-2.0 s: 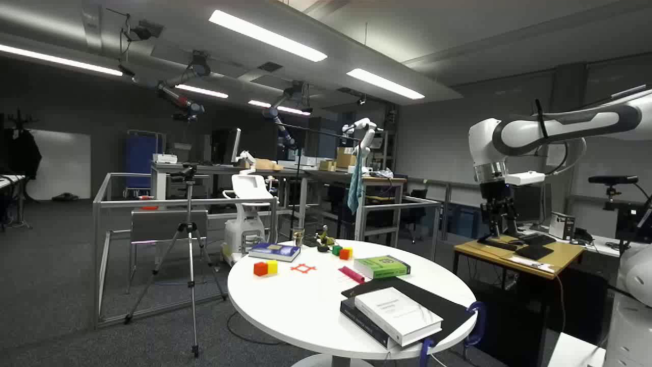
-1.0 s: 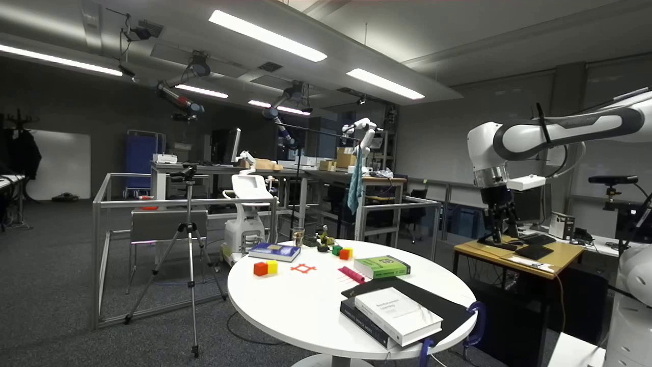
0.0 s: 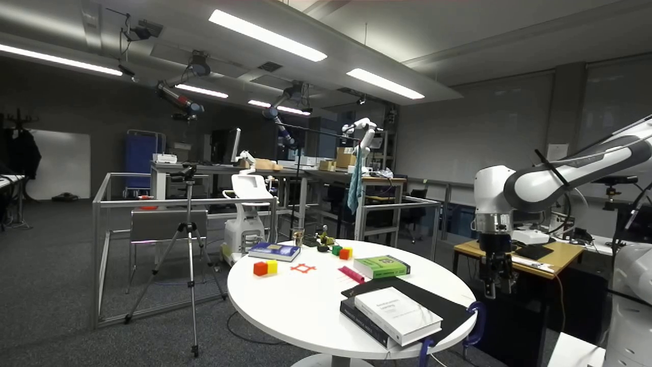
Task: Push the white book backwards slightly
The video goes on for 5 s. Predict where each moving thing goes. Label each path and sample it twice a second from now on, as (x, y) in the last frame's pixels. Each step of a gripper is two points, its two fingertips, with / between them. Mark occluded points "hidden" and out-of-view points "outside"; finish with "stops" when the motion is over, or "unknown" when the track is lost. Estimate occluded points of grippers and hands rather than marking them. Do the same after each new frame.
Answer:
gripper: (503, 293)/(489, 297) (486, 301)/(474, 307) (477, 315)/(465, 323) (471, 328)/(459, 337) (469, 342)/(458, 355) (464, 346)/(449, 358) (466, 346)/(449, 358) (470, 356)/outside (472, 359)/outside (462, 353)/(444, 362) (453, 350)/(435, 361)

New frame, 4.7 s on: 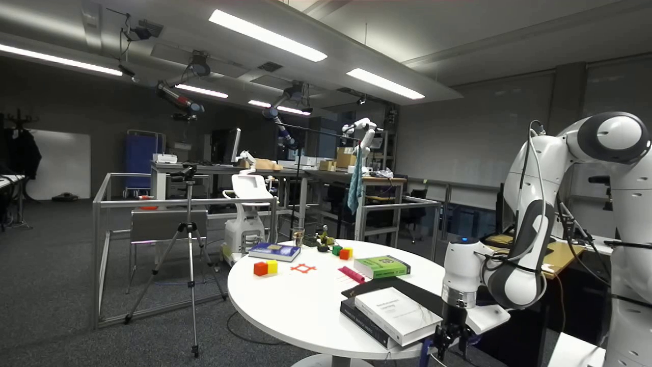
gripper: (460, 350)/(441, 360) (450, 351)/(432, 362) (443, 353)/(425, 364) (435, 350)/(417, 360) (431, 348)/(413, 358) (429, 345)/(411, 355) (429, 343)/(410, 352) (429, 342)/(410, 351) (429, 342)/(410, 350) (430, 340)/(411, 349) (429, 335)/(412, 344)

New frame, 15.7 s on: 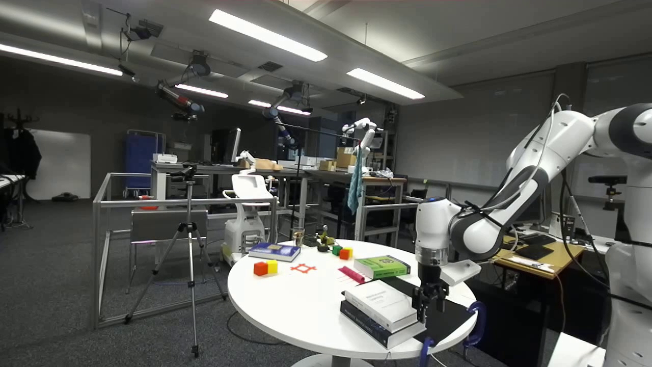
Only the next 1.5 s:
gripper: (438, 311)/(421, 322) (432, 283)/(413, 289) (433, 266)/(417, 273) (436, 265)/(419, 272)

